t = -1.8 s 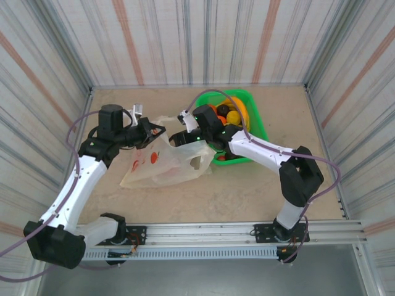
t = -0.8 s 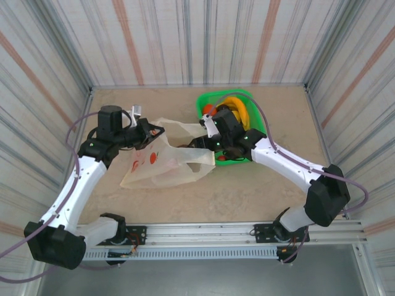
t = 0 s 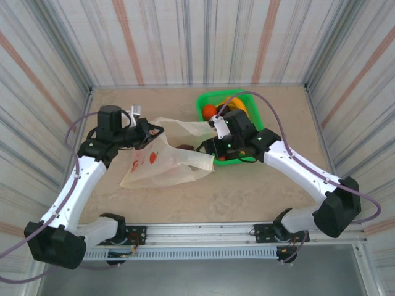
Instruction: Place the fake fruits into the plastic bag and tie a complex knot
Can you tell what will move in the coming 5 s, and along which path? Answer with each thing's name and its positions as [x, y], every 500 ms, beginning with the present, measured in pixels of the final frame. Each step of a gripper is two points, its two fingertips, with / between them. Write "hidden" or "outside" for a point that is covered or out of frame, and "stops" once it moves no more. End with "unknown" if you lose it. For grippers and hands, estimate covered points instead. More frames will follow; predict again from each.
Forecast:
small orange fruit: hidden [220, 121] [220, 121] [220, 121] [219, 122] [219, 122] [219, 122] [220, 122] hidden [227, 138] [203, 154]
robot's right gripper: [198, 151]/[214, 144] [213, 145]/[229, 140] [225, 130]/[242, 131] [217, 116]/[231, 116] [214, 121]/[227, 118] [213, 125]/[225, 122] [214, 125]/[224, 122] [215, 124]/[225, 121] [220, 121]/[232, 118] [225, 141]/[237, 139] [194, 157]/[205, 153]

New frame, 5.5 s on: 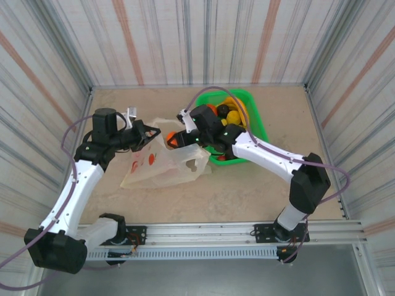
robot's right gripper: [169, 143]/[179, 139] [155, 153]/[165, 149] [151, 158]/[163, 153] [156, 157]/[168, 152] [168, 157]/[181, 152] [182, 152]/[198, 146] [213, 138]/[231, 136] [227, 144]/[246, 144] [226, 156]/[244, 155] [224, 157]/[237, 155] [226, 152]/[237, 150]

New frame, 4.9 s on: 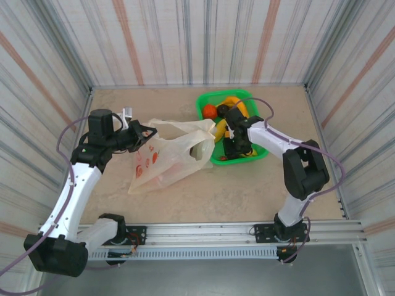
translucent printed plastic bag: [172, 153] [172, 153] [172, 153] [167, 155] [163, 157] [161, 159] [162, 158] [165, 159] [166, 159] stops
dark avocado-like fruit: [231, 154] [236, 141] [220, 144] [189, 140] [171, 138] hidden hidden hidden hidden hidden hidden
robot's right gripper: [226, 153]/[237, 152] [231, 141]/[242, 140] [214, 144]/[224, 144] [180, 139]/[189, 137] [157, 146]/[166, 144] [150, 152]/[162, 149] [157, 148]/[170, 146] [174, 150]/[187, 148] [182, 146]/[196, 145] [193, 154]/[209, 152] [214, 152]/[231, 146]

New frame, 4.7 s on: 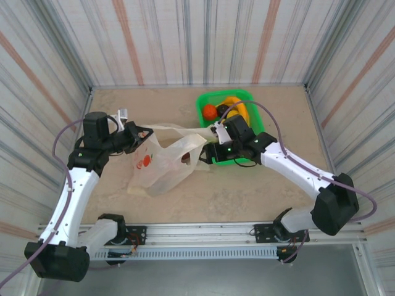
translucent printed plastic bag: [169, 157] [169, 157] [169, 157] [169, 157] [170, 157] [170, 156] [170, 154] [170, 153] [170, 152] [171, 152] [172, 148]
robot's left gripper: [152, 132]/[152, 132] [152, 132]/[152, 132] [153, 132]/[153, 132] [153, 132]/[153, 132] [153, 132]/[153, 132] [146, 123]/[151, 120] [202, 144]/[214, 156] [220, 149]/[236, 171] [219, 147]/[232, 167] [220, 154]/[220, 155] [171, 127]/[171, 127]
robot's right gripper: [199, 157]/[215, 154] [227, 142]/[243, 135] [212, 125]/[225, 122] [208, 129]/[214, 126] [210, 130]/[210, 130] [211, 127]/[211, 127] [211, 125]/[211, 125] [211, 125]/[211, 125] [210, 125]/[210, 125] [212, 122]/[212, 122] [221, 104]/[221, 104]

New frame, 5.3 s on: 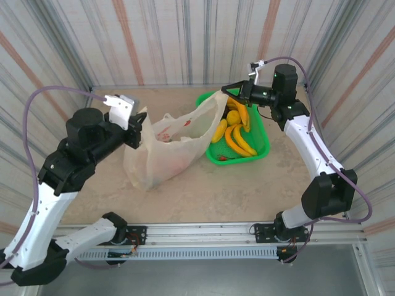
translucent printed plastic bag: [173, 144] [182, 138] [192, 136] [198, 136] [197, 138] stops
green plastic basket: [233, 127] [237, 128] [249, 123] [257, 120] stops
dark purple round fruit: [223, 110] hidden hidden hidden [236, 108] hidden hidden hidden hidden hidden hidden
yellow lemon: [233, 117] [235, 117] [244, 114] [249, 112] [249, 112] hidden hidden hidden hidden hidden hidden
yellow oblong fruit: [219, 131] [223, 133] [235, 131] [244, 129] [244, 129] [244, 129] hidden hidden hidden hidden hidden
yellow banana bunch: [238, 110] [241, 110] [248, 106] [252, 103] [252, 103] hidden [252, 103] stops
yellow banana pair: [239, 142] [244, 141] [257, 135] [265, 131] stops
small red cherry: [222, 158] [230, 159] [250, 155] [264, 151] [264, 151] [264, 151] [264, 151] hidden hidden hidden hidden
robot's left gripper: [145, 115]/[145, 115] [146, 102]/[146, 102] [172, 99]/[172, 99] [164, 102]/[164, 102] [166, 106]/[166, 106] [167, 108]/[167, 109] [169, 110]/[169, 110] [169, 109]/[169, 110] [144, 107]/[152, 120] [152, 116]/[162, 127] [171, 120]/[176, 129]
robot's right gripper: [222, 89]/[222, 89] [233, 83]/[233, 83] [257, 83]/[257, 83] [247, 94]/[247, 95] [246, 88]/[253, 87] [184, 123]/[189, 113] [171, 128]/[174, 114] [161, 122]/[162, 120] [162, 119]/[162, 119] [163, 118]/[163, 118] [163, 115]/[163, 115]

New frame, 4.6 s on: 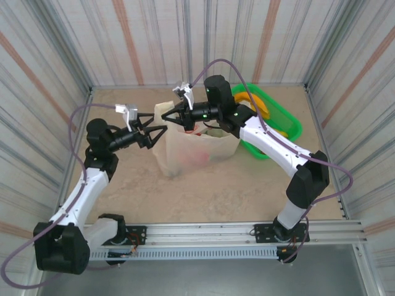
robot's left gripper: [157, 116]/[166, 127] [173, 121]/[178, 128] [177, 124]/[177, 125] [179, 129]/[180, 129] [180, 129]/[180, 130] [178, 128]/[180, 132] [163, 103]/[170, 115] [177, 109]/[179, 113] [183, 124]/[183, 125] [181, 125]/[181, 125] [178, 124]/[178, 124]
robot's right gripper: [163, 118]/[163, 118] [163, 114]/[163, 114] [168, 109]/[169, 107] [175, 106]/[179, 94] [166, 96]/[166, 96] [165, 94]/[165, 94] [165, 96]/[165, 96] [164, 95]/[164, 95] [167, 90]/[167, 90] [212, 78]/[221, 68] [257, 105]/[265, 99]

